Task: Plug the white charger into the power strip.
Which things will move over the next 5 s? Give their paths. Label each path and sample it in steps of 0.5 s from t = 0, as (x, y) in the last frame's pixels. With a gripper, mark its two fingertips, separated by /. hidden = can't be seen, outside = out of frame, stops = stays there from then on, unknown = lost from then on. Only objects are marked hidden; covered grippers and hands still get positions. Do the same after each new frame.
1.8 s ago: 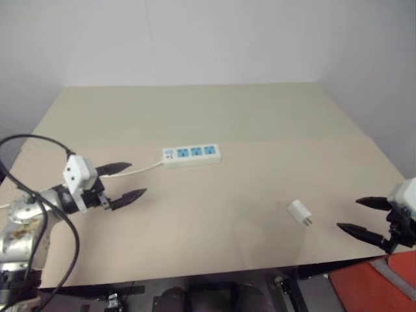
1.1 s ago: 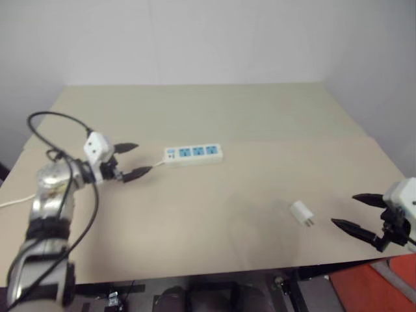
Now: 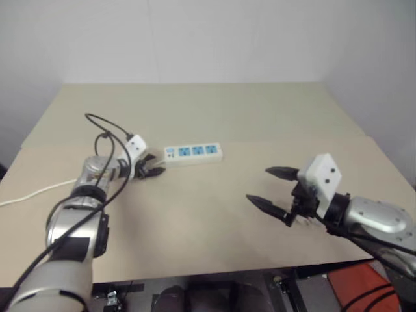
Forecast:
white power strip with blue sockets: (192, 155) (192, 158) (192, 161) (188, 170) (190, 172) (191, 171) stops
left gripper: (157, 157)/(166, 169) (158, 162)/(165, 171) (160, 168)/(163, 173) (158, 181)/(161, 185) (157, 178)/(165, 189) (150, 157)/(160, 174) (155, 154)/(164, 173) (166, 161)/(175, 182) (172, 164)/(181, 184) stops
right gripper: (265, 170)/(246, 196) (259, 172)/(240, 197) (253, 173)/(234, 197) (252, 175)/(234, 198) (252, 175)/(234, 198) (253, 174)/(235, 197) stops

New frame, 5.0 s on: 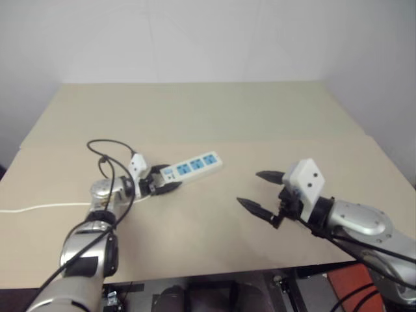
white power strip with blue sockets: (191, 169) (198, 174) (206, 181) (214, 191) (217, 195) (218, 196) (218, 196) (217, 198) (215, 203) (214, 208) (214, 209)
white charger: hidden (304, 214) (304, 214) (304, 214) (304, 214) (305, 215) (306, 216) (287, 202) (239, 182) (213, 187) (201, 193)
left gripper: (173, 166)/(183, 182) (178, 170)/(187, 188) (186, 174)/(193, 195) (195, 181)/(198, 204) (198, 184)/(200, 207) (198, 185)/(201, 209) (198, 185)/(201, 209) (198, 187)/(200, 211) (196, 192)/(199, 216) (194, 197)/(198, 221) (193, 198)/(198, 223)
right gripper: (255, 174)/(236, 198) (267, 175)/(249, 200) (285, 189)/(278, 199) (289, 198)/(287, 202) (289, 202)/(285, 207) (289, 207)/(285, 212) (292, 209)/(288, 214) (278, 193)/(274, 201) (234, 174)/(230, 185) (209, 178)/(206, 189) (198, 183)/(194, 193)

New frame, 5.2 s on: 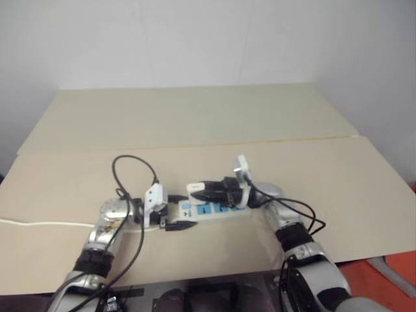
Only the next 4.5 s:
white charger: (197, 194) (201, 195) (201, 197) (200, 198) (201, 200) (200, 200) (199, 200) (200, 200) stops
left gripper: (193, 198)/(198, 223) (192, 199)/(197, 224) (192, 200)/(197, 224) (191, 200)/(197, 224) (191, 200)/(196, 224) (190, 201)/(195, 225) (188, 201)/(194, 226) (191, 198)/(196, 225) (159, 189)/(164, 219) (107, 180)/(112, 210)
right gripper: (194, 185)/(190, 194) (198, 185)/(194, 196) (198, 187)/(194, 198) (198, 189)/(194, 201) (198, 190)/(196, 203) (204, 186)/(205, 205) (211, 181)/(214, 207) (229, 176)/(229, 204) (270, 182)/(267, 211) (310, 192)/(306, 218)

